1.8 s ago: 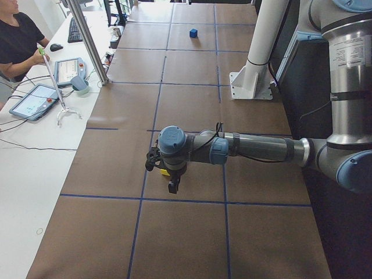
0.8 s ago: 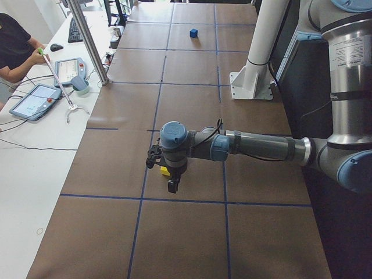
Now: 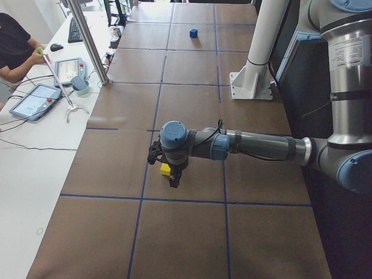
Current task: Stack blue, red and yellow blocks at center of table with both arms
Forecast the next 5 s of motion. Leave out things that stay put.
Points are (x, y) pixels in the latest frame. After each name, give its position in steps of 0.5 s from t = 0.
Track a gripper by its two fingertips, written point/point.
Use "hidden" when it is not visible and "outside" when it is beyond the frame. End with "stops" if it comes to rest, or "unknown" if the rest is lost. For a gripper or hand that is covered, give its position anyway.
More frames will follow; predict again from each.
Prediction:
blue block: (194, 33) (194, 33) (194, 33) (194, 33) (194, 33) (192, 40) (188, 50) (185, 60) (184, 68) (184, 76) (184, 82)
robot's right gripper: (191, 6)/(190, 2) (191, 19)/(192, 15) (192, 27)/(195, 21) (194, 33)/(197, 27) (194, 36)/(197, 31) (192, 37)/(194, 33) (185, 43)/(187, 40) (186, 64)/(187, 61) (184, 77)/(184, 73) (184, 83)/(185, 79) (186, 86)/(186, 82)

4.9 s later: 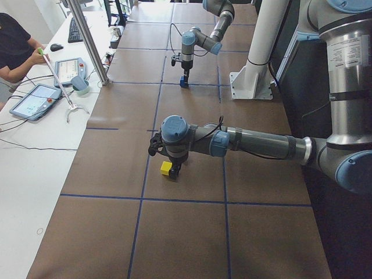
red block: hidden hidden hidden (180, 152) (180, 152) (180, 152) (180, 152) (181, 151) (182, 119) (183, 94) (184, 87)
robot's left gripper: (177, 175)/(183, 157) (176, 175)/(183, 156) (176, 173)/(182, 155) (171, 160)/(178, 145) (169, 153)/(179, 142) (171, 153)/(182, 143) (176, 156)/(186, 146) (179, 153)/(185, 147) (176, 127)/(180, 120) (185, 93)/(187, 87) (186, 80)/(187, 74)
robot's right gripper: (185, 86)/(186, 81) (186, 84)/(186, 77) (178, 59)/(180, 53) (180, 39)/(181, 34) (182, 34)/(182, 30) (182, 35)/(182, 30) (182, 35)/(182, 30) (182, 35)/(183, 30) (182, 34)/(182, 30) (180, 32)/(181, 27) (180, 31)/(181, 26)

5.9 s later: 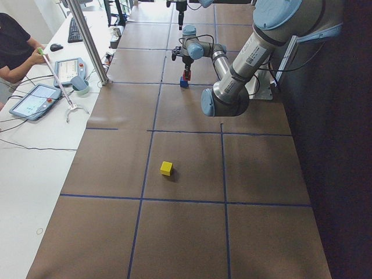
robot's left gripper: (187, 79)/(188, 74) (186, 78)/(187, 73) (185, 79)/(186, 74) (184, 79)/(186, 74) (184, 78)/(185, 69) (176, 80)/(178, 71) (165, 106)/(172, 96) (159, 134)/(167, 122) (154, 161)/(161, 147) (158, 172)/(163, 157) (160, 175)/(165, 160)

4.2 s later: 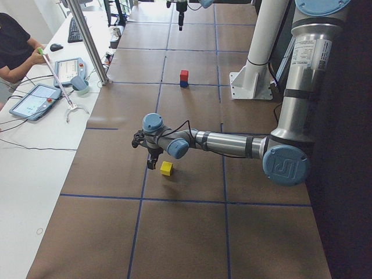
yellow block: (167, 169) (167, 169) (167, 169) (167, 169) (167, 169) (163, 141) (169, 111) (179, 79) (184, 68) stops
robot's left gripper: (155, 167)/(161, 153) (159, 174)/(164, 159) (161, 175)/(165, 160) (165, 176)/(169, 161) (166, 172)/(170, 163) (163, 144)/(166, 136) (175, 97)/(176, 90) (182, 74)/(183, 69) stops

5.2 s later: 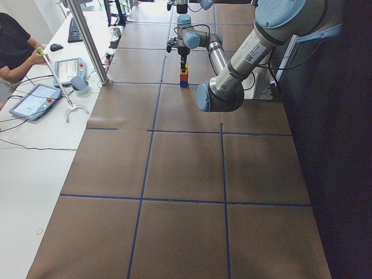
robot's left gripper: (184, 72)/(184, 67) (183, 73)/(184, 68) (183, 73)/(184, 68) (183, 73)/(184, 68) (183, 72)/(184, 64) (183, 73)/(185, 63) (181, 92)/(187, 81) (177, 120)/(185, 107) (179, 157)/(188, 141) (179, 185)/(185, 166) (180, 193)/(185, 173)
robot's right gripper: (181, 33)/(182, 28) (181, 33)/(182, 28) (181, 33)/(182, 28) (182, 33)/(183, 28) (182, 33)/(183, 28) (181, 31)/(182, 26) (180, 18)/(181, 13) (185, 6)/(185, 2) (191, 3)/outside stops

